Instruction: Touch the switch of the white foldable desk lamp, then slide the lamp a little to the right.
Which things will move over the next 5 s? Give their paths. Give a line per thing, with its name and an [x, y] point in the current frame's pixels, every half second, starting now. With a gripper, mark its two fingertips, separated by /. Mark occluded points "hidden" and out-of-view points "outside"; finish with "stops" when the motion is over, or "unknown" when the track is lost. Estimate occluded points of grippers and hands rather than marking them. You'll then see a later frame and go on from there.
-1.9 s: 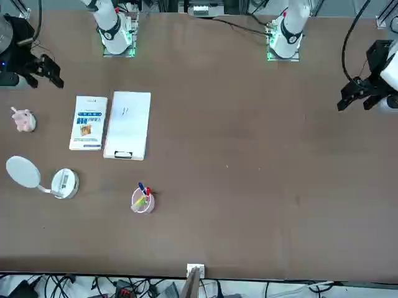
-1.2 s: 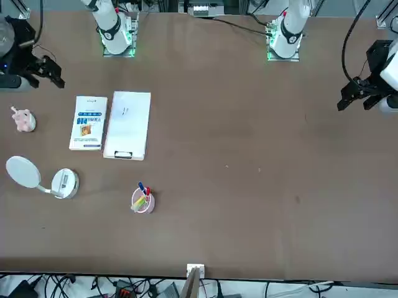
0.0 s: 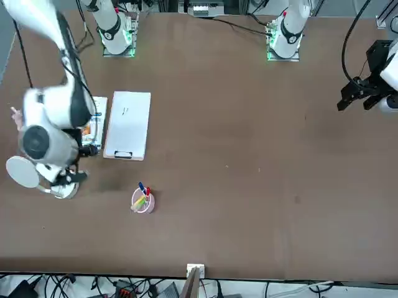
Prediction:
left gripper: [57, 181]/[77, 179] [59, 183]/[78, 182] [59, 184]/[76, 182] [59, 184]/[76, 181] [61, 184]/[78, 181] [62, 184]/[78, 181] [63, 184]/[80, 181] [63, 185]/[79, 181] [63, 185]/[79, 182] [64, 187]/[81, 182] [67, 188]/[81, 179]

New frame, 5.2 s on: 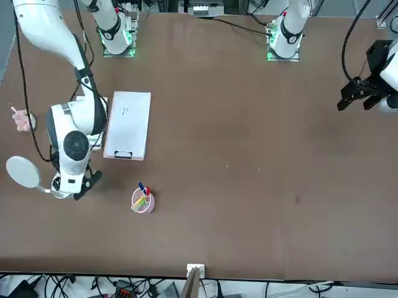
white foldable desk lamp: [42, 178] [42, 178] [42, 178] [42, 178] [42, 178] [42, 178] [42, 178] [42, 178] [41, 177] [36, 171] [25, 159]
left gripper: [68, 188]/[81, 177] [71, 189]/[79, 175] [72, 190]/[77, 174] [71, 191]/[74, 175] [68, 192]/[71, 176] [65, 192]/[68, 176] [63, 192]/[67, 176] [64, 192]/[67, 176] [63, 192]/[67, 175] [56, 186]/[61, 170] [41, 177]/[51, 162]

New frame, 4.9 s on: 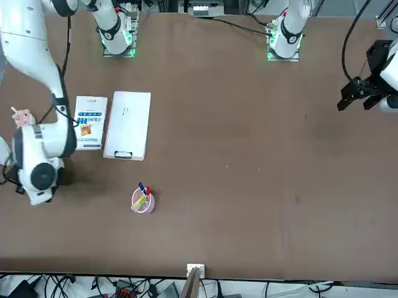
white foldable desk lamp: [27, 161] [24, 151] [27, 143] [31, 141] [34, 142] [35, 143] [35, 145] stops
left gripper: [45, 179]/[53, 163] [38, 172]/[50, 158] [39, 167]/[52, 154] [42, 166]/[55, 153] [45, 166]/[58, 153] [46, 167]/[59, 153] [46, 167]/[59, 153] [46, 169]/[59, 155] [44, 176]/[58, 161] [64, 181]/[78, 165] [76, 168]/[90, 150]

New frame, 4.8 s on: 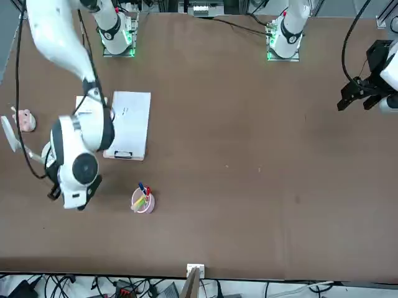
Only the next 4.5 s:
left gripper: [74, 184]/[87, 166] [79, 152]/[93, 133] [72, 115]/[91, 97] [64, 84]/[88, 73] [51, 72]/[78, 66] [41, 85]/[67, 82] [43, 94]/[70, 95] [39, 90]/[65, 91] [35, 88]/[61, 90] [33, 89]/[58, 91]

